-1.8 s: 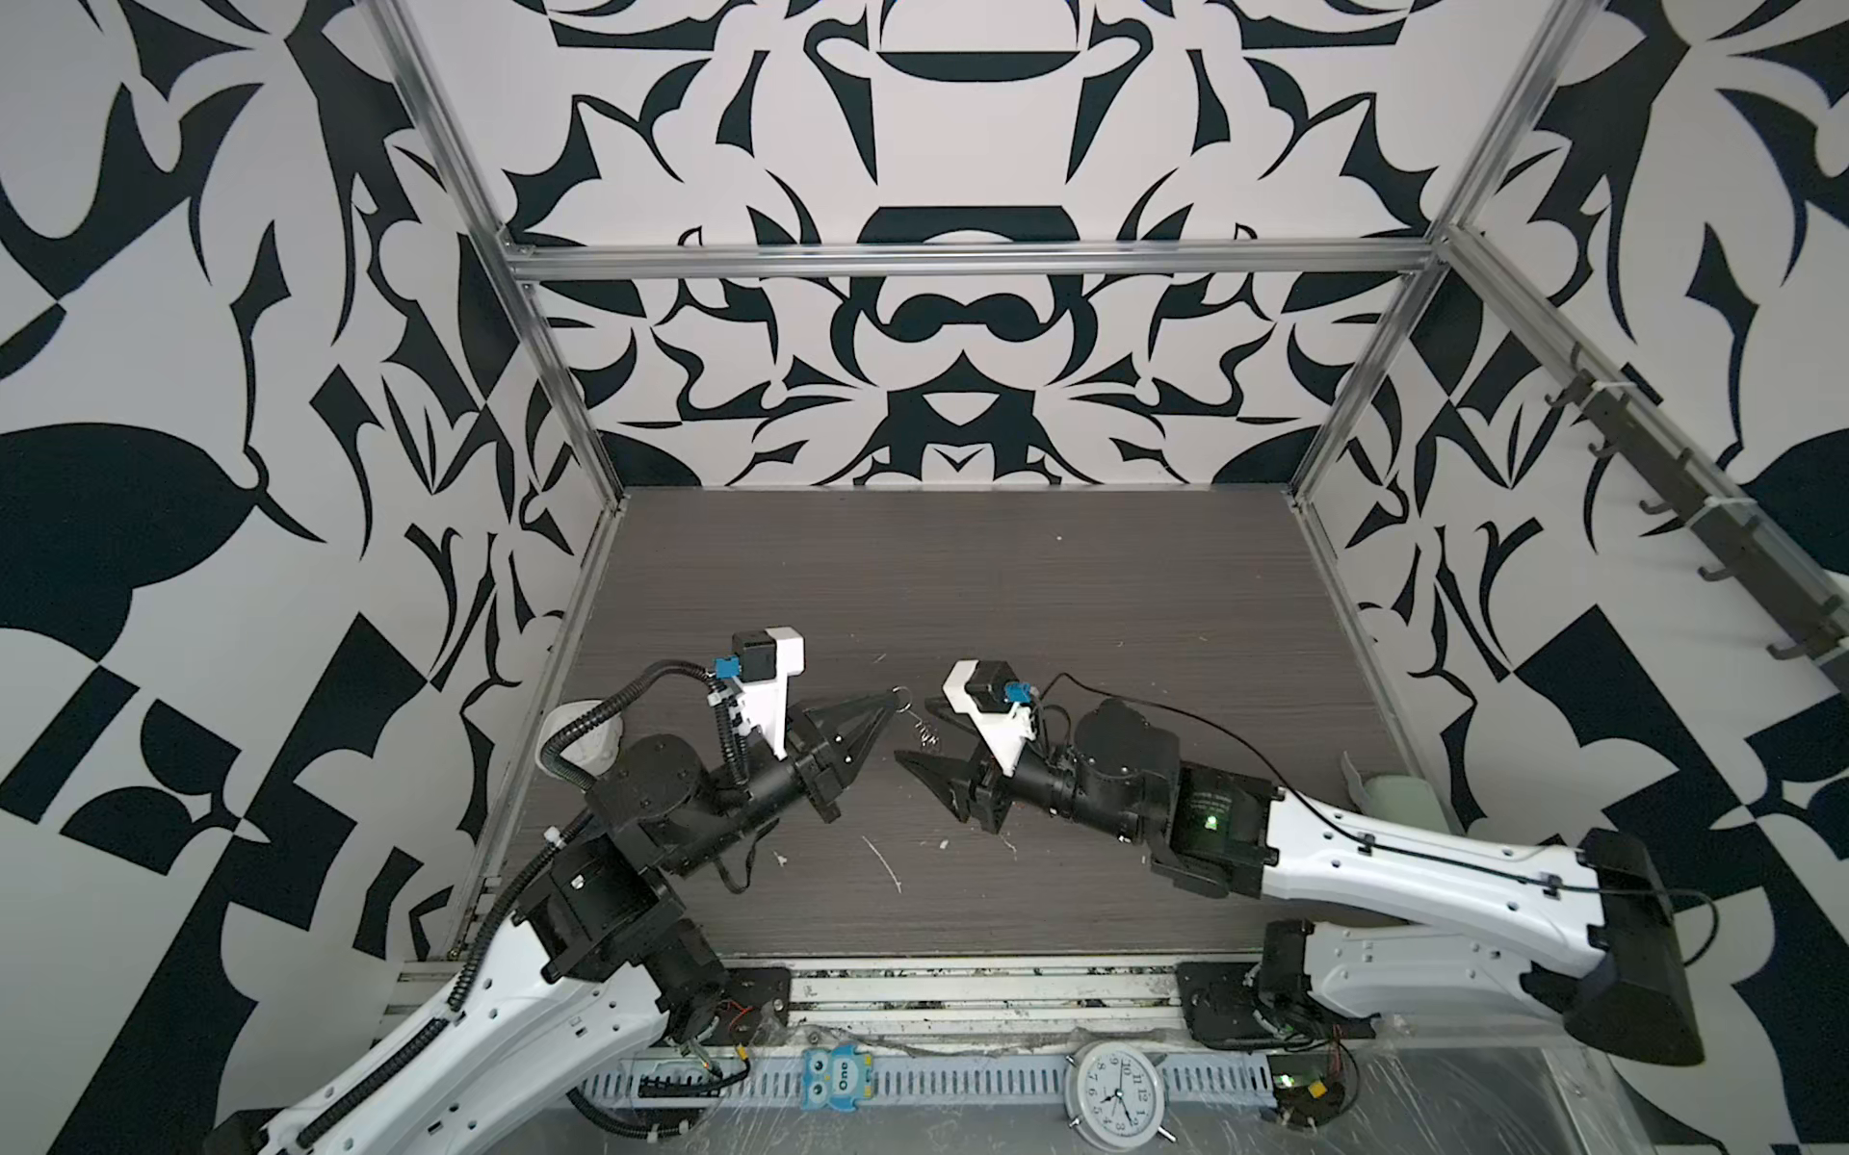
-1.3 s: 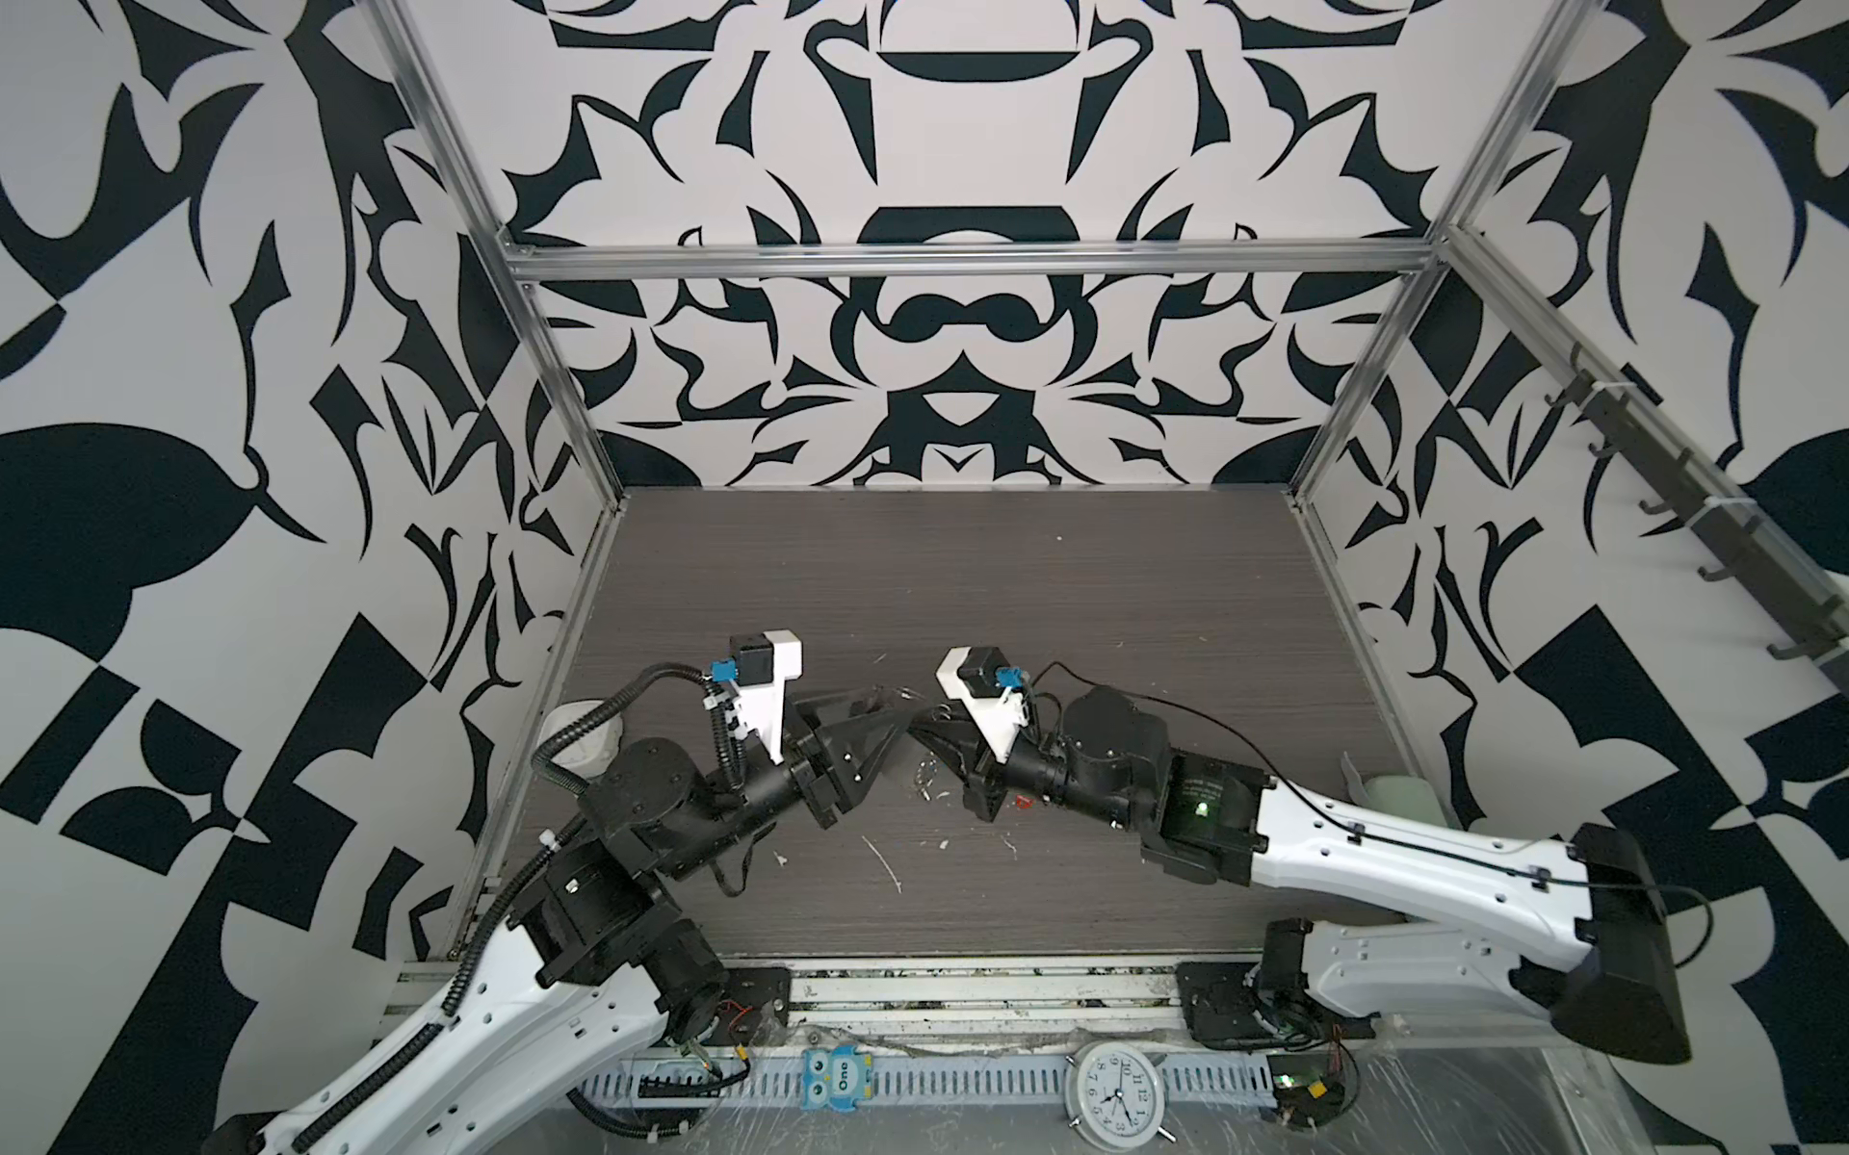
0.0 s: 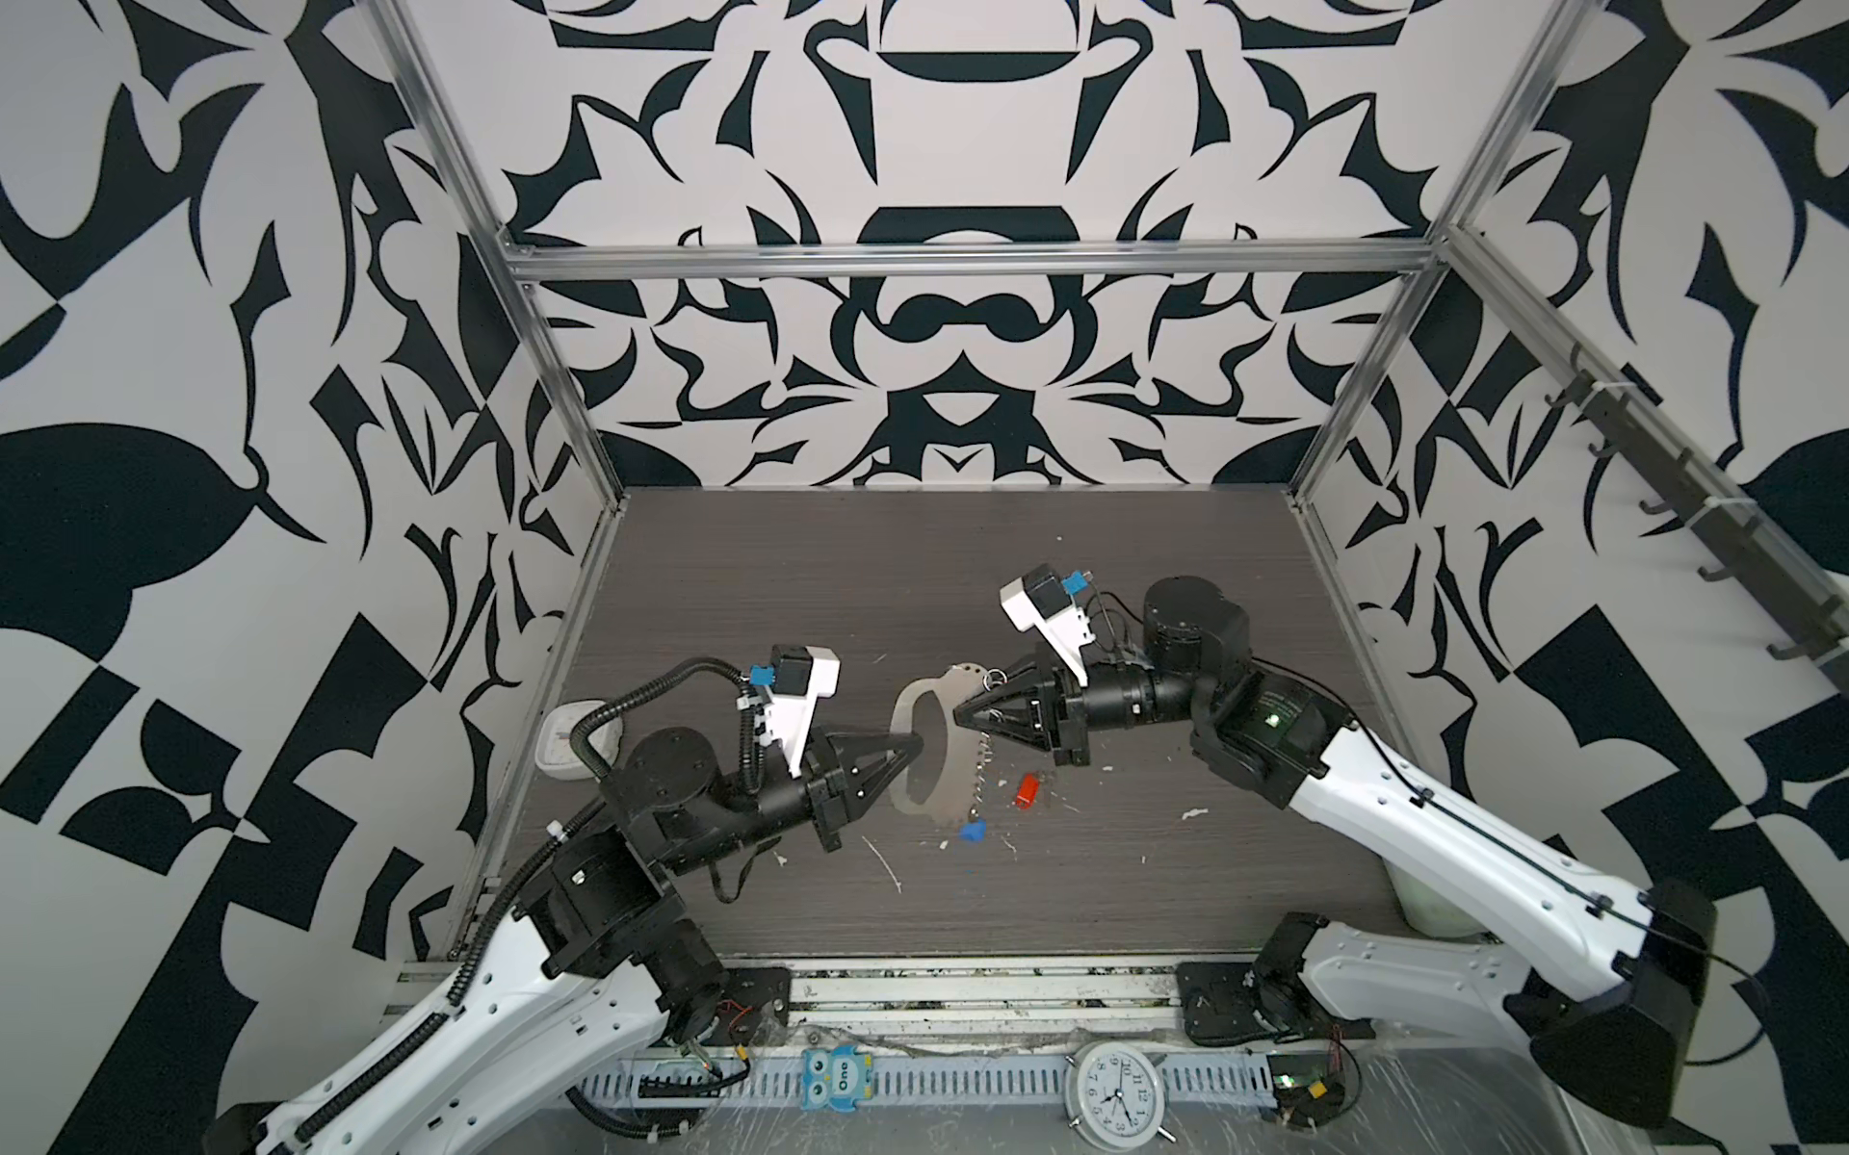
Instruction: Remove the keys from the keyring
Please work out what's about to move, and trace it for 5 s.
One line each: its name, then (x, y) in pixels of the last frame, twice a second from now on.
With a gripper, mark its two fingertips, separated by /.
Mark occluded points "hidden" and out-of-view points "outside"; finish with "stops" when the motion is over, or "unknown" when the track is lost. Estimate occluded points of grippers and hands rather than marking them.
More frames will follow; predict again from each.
metal keyring plate with small rings: (942, 742) (907, 673) (899, 667) (894, 665) (891, 667) (890, 667) (887, 668) (893, 691) (921, 780) (942, 798) (958, 801)
blue-headed key: (974, 829) (951, 754) (948, 760) (946, 759) (943, 755) hidden hidden hidden hidden (968, 780) hidden
robot's left gripper: (919, 739)/(920, 741) (888, 681)/(889, 681) (878, 670)/(880, 670) (874, 671)/(875, 671) (874, 672)/(875, 672) (874, 674)/(876, 674) (870, 674)/(872, 674) (857, 673)/(875, 674) (811, 676)/(840, 681) (916, 724)/(933, 745) (941, 741)/(953, 764)
robot's right gripper: (955, 717)/(955, 712) (999, 699)/(1012, 672) (975, 749)/(984, 723) (948, 770)/(959, 740) (938, 765)/(950, 734) (937, 752)/(946, 728) (939, 737)/(939, 735) (943, 740)/(943, 739) (952, 746)/(953, 745) (956, 756)/(956, 755) (961, 766)/(961, 765)

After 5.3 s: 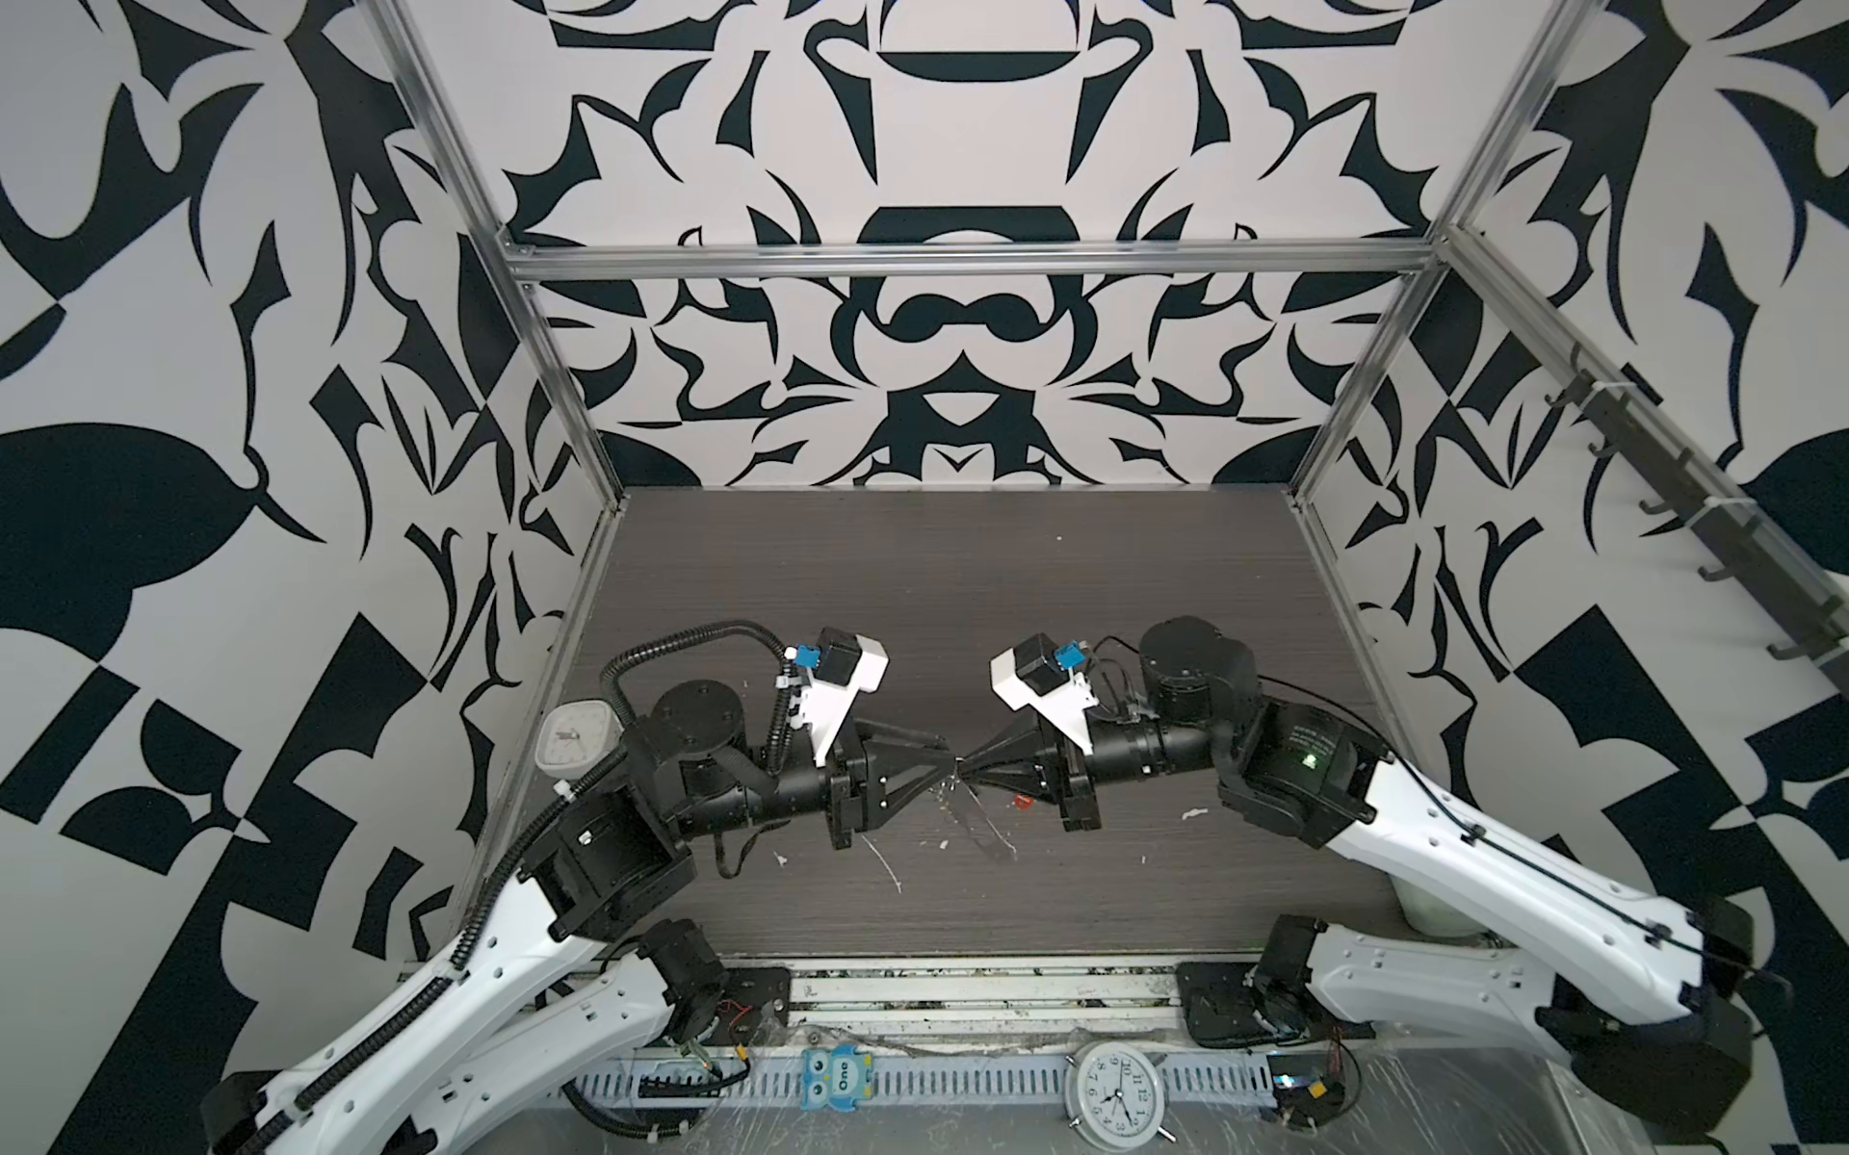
metal keyring plate with small rings: (971, 808) (942, 807) (943, 803) (934, 803) (926, 805) (929, 816) (925, 818) (918, 820) (904, 823) (906, 825) (919, 826)
robot's left gripper: (943, 744)/(953, 763) (949, 752)/(954, 763) (946, 761)/(947, 762) (931, 762)/(931, 763) (926, 763)/(927, 765) (925, 767)/(926, 769) (922, 767)/(923, 769) stops
robot's right gripper: (961, 772)/(961, 771) (958, 767)/(958, 766) (962, 765)/(965, 735) (969, 777)/(976, 731) (941, 804)/(953, 750) (944, 801)/(957, 746) (950, 787)/(960, 742) (935, 807)/(943, 765) (911, 836)/(920, 781) (909, 823)/(919, 779) (921, 797)/(923, 790)

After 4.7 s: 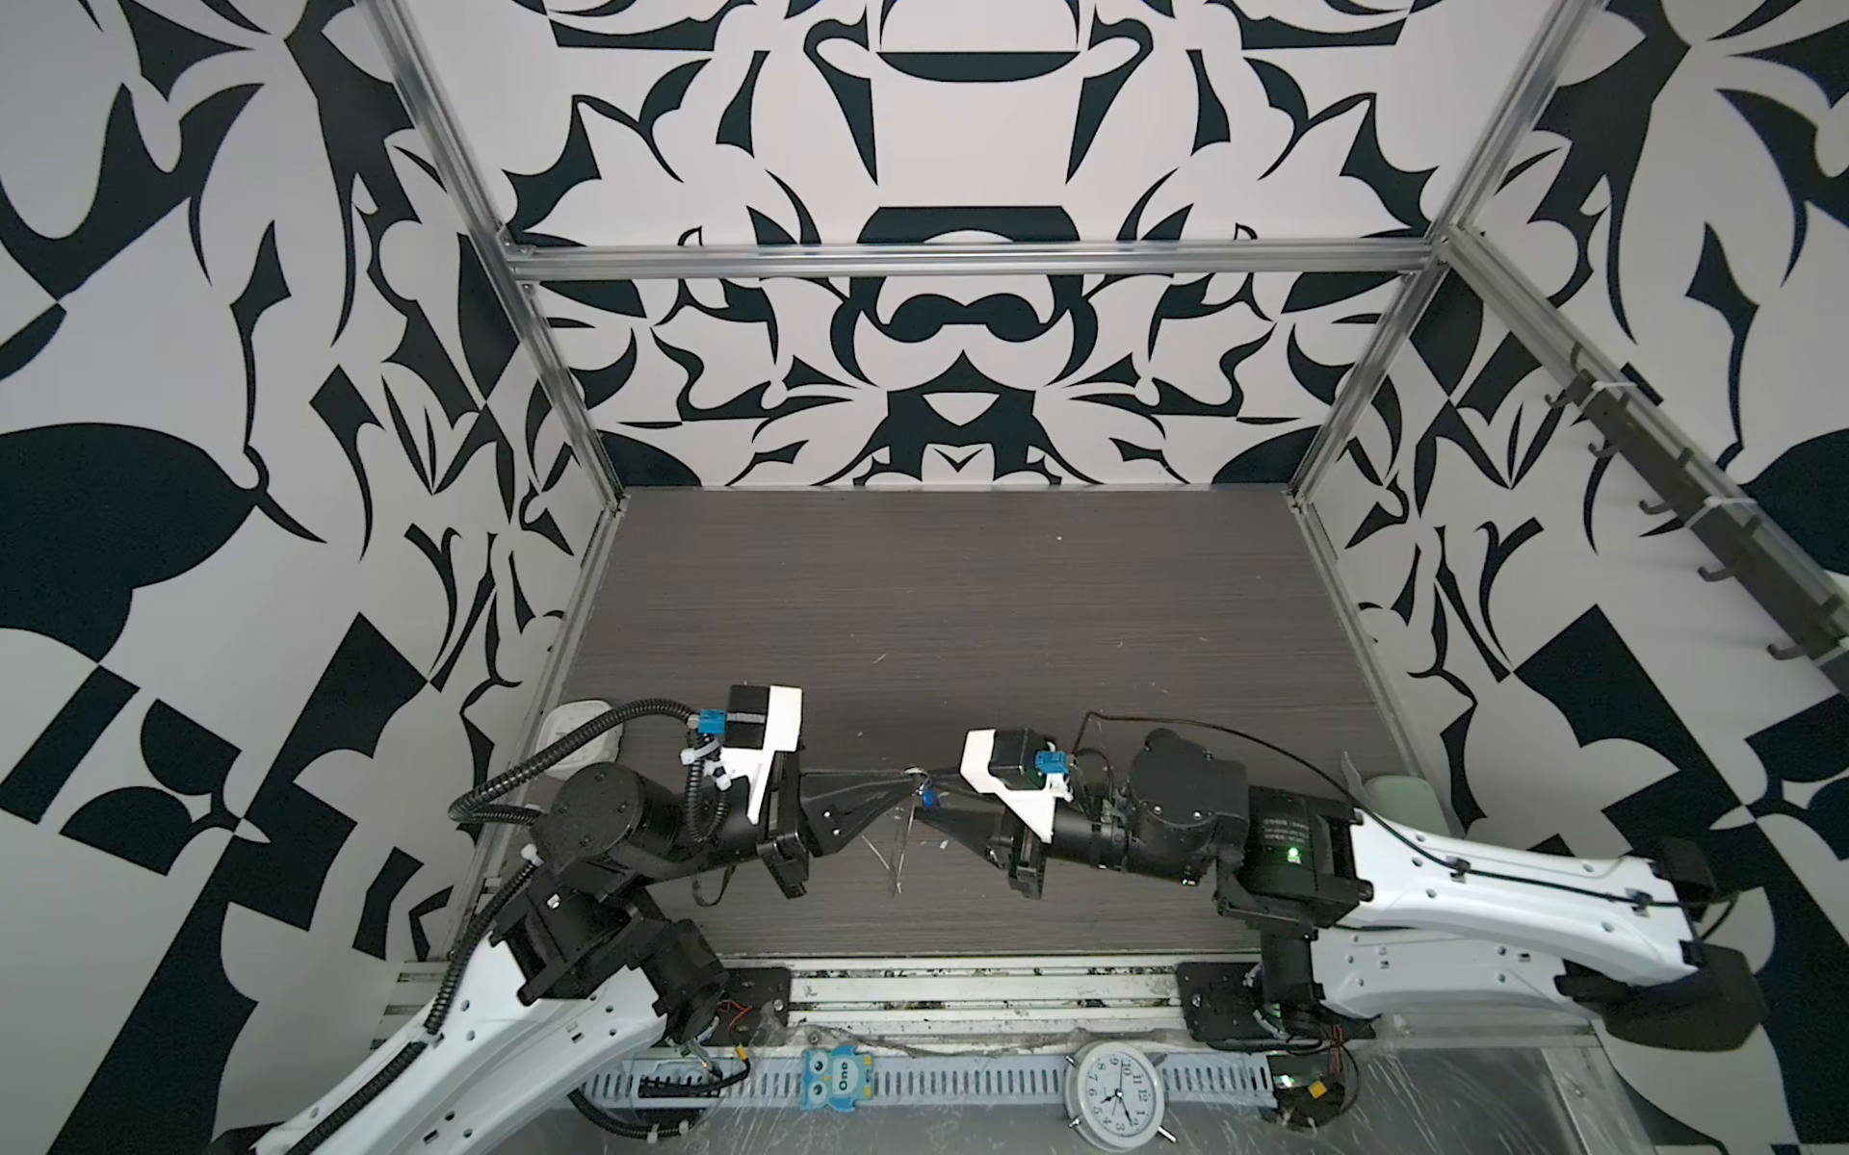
blue-headed key: (930, 797) (942, 788) (945, 794) (939, 796) (936, 796) (936, 804) (937, 799) (944, 795) (952, 788) (952, 772) (948, 747)
robot's left gripper: (914, 779)/(914, 781) (913, 781)/(913, 783) (905, 790)/(905, 792) (896, 792)/(896, 794) (894, 795)/(894, 797) (886, 799)/(887, 801) (880, 800)/(880, 803) (889, 805)/(890, 808) (898, 803)/(898, 805) (906, 775)/(906, 777) (893, 738)/(894, 740)
robot's right gripper: (912, 811)/(919, 782) (925, 796)/(925, 793) (931, 800)/(932, 797) (932, 801)/(933, 797) (926, 819)/(927, 815) (931, 816)/(932, 813) (934, 814)/(935, 811) (945, 810)/(945, 807) (951, 800)/(952, 797) (958, 779)/(959, 776) (945, 750)/(946, 747)

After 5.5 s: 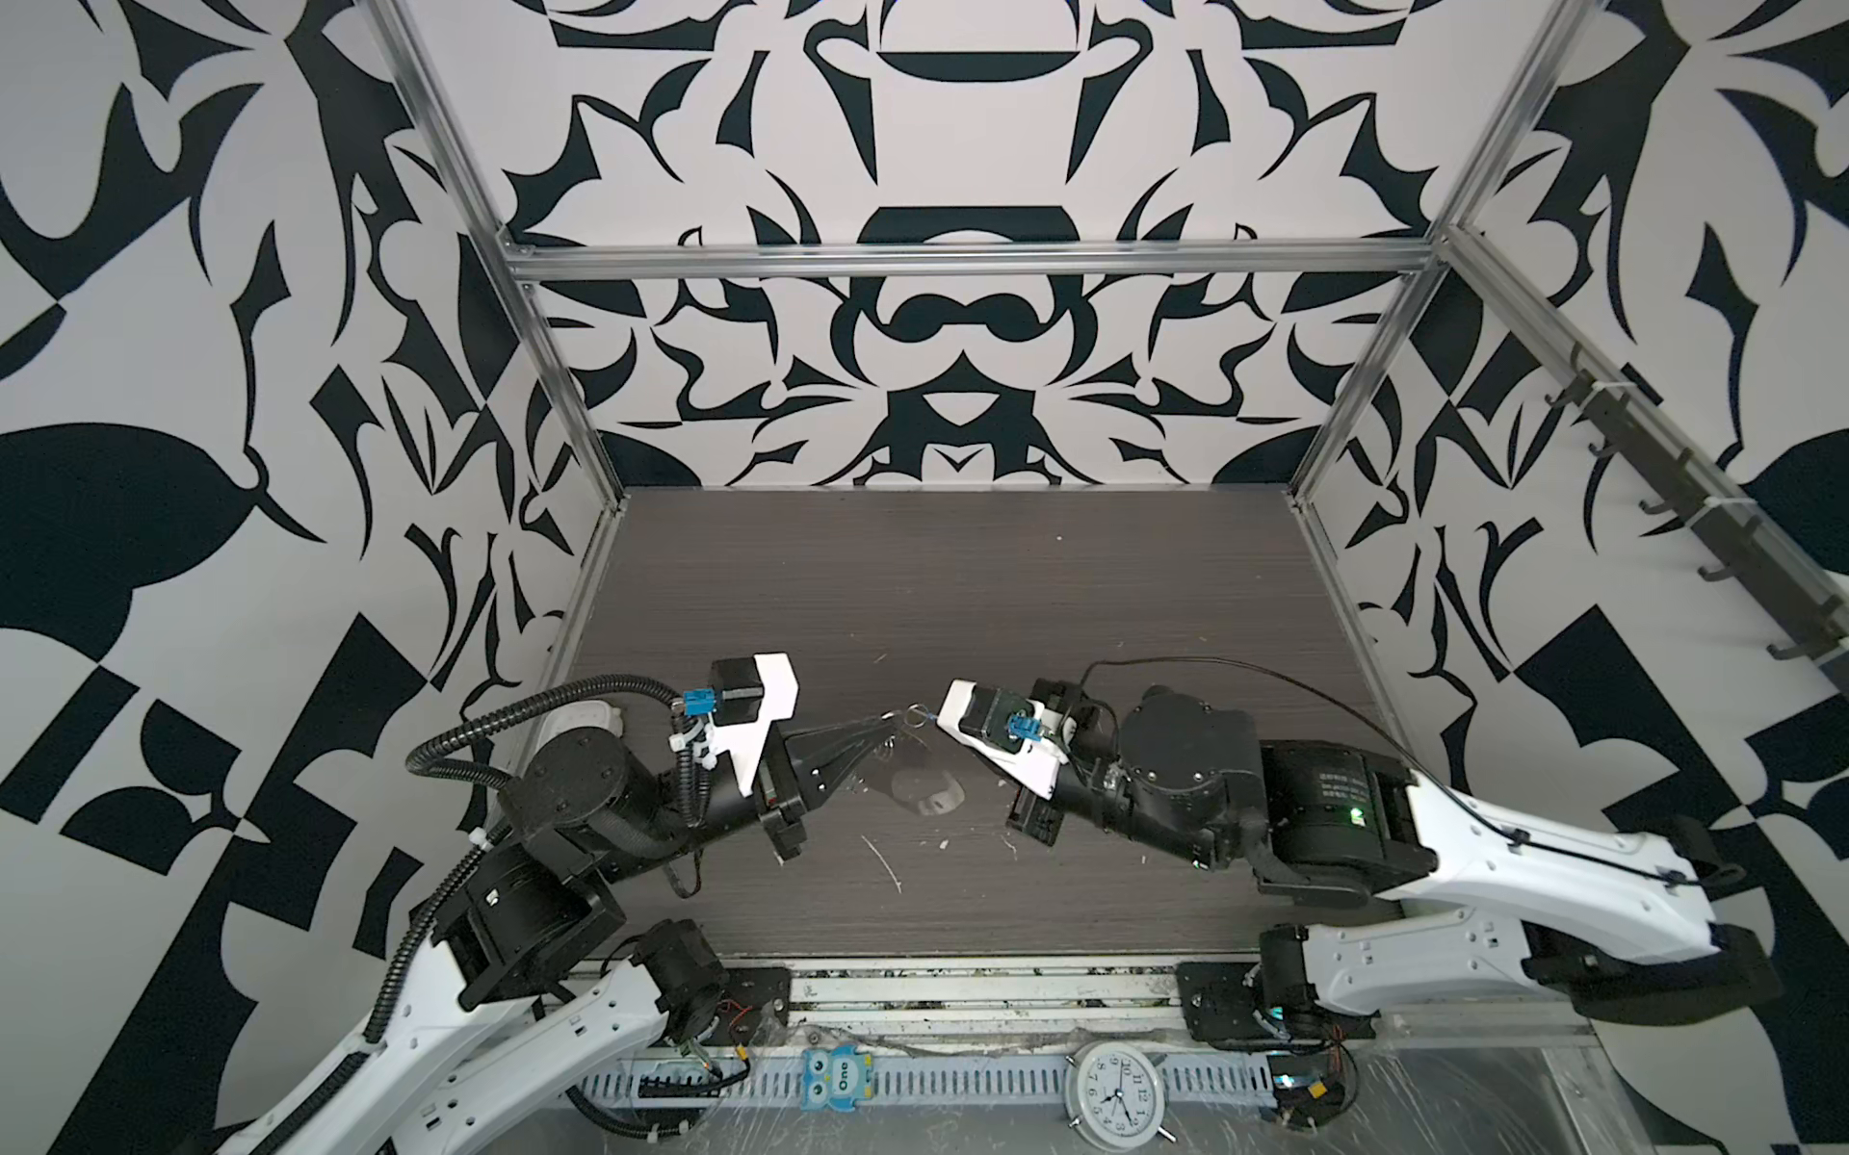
metal keyring plate with small rings: (910, 765) (907, 758) (898, 762) (893, 757) (882, 743) (885, 733) (888, 731) (894, 732) (903, 739) (909, 737) (917, 731)
blue-headed key: (942, 722) hidden hidden (927, 691) (912, 681) (907, 679) hidden hidden hidden hidden hidden
robot's left gripper: (889, 720)/(890, 722) (887, 717)/(888, 719) (881, 721)/(882, 722) (880, 712)/(881, 714) (863, 702)/(864, 703) (862, 695)/(863, 696) (862, 688)/(863, 690) (880, 688)/(881, 690) stops
robot's right gripper: (942, 721)/(943, 718) (936, 705)/(937, 702) (935, 703)/(936, 700) (933, 690)/(934, 688) stops

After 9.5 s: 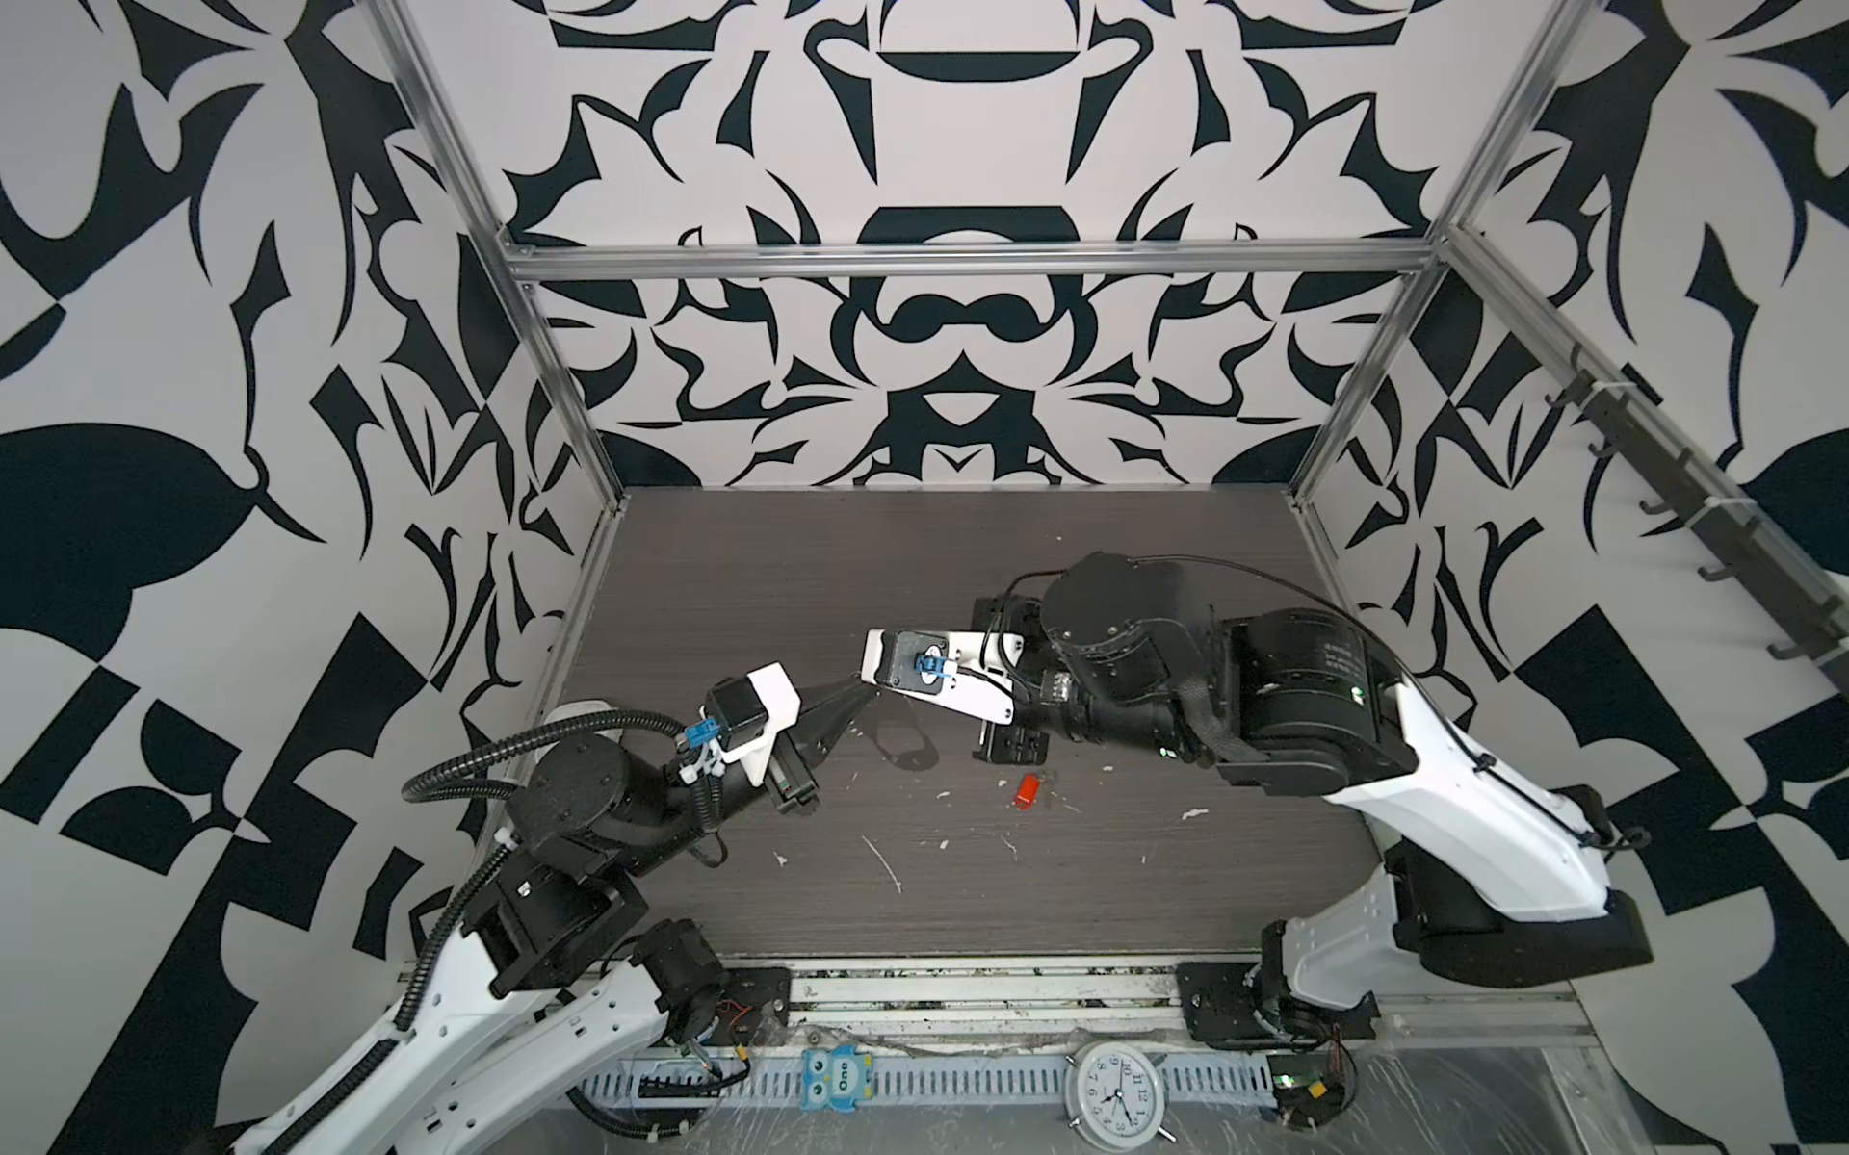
metal keyring plate with small rings: (896, 725) (922, 728) (927, 764) (936, 793) (943, 806) (932, 788) (923, 784) (915, 780) stops
blue-headed key: hidden hidden hidden hidden (947, 762) (932, 750) (929, 745) (925, 740) hidden (916, 732) (912, 730)
robot's left gripper: (885, 682)/(887, 684) (903, 701)/(905, 703) (915, 726)/(916, 728) (924, 744)/(925, 746) (934, 766)/(934, 768) (918, 737)/(919, 739) (904, 736)/(905, 738) (904, 735)/(905, 737) (906, 732)/(906, 734) (896, 732)/(897, 734) (888, 735)/(889, 738)
robot's right gripper: (912, 664)/(912, 662) (916, 676)/(916, 673) (925, 696)/(925, 693) (926, 718)/(925, 707) (887, 715)/(888, 687) (905, 687)/(921, 634) (945, 703)/(977, 644) (923, 765)/(946, 695) (904, 750)/(920, 703) (906, 736)/(910, 721) (906, 731)/(907, 728)

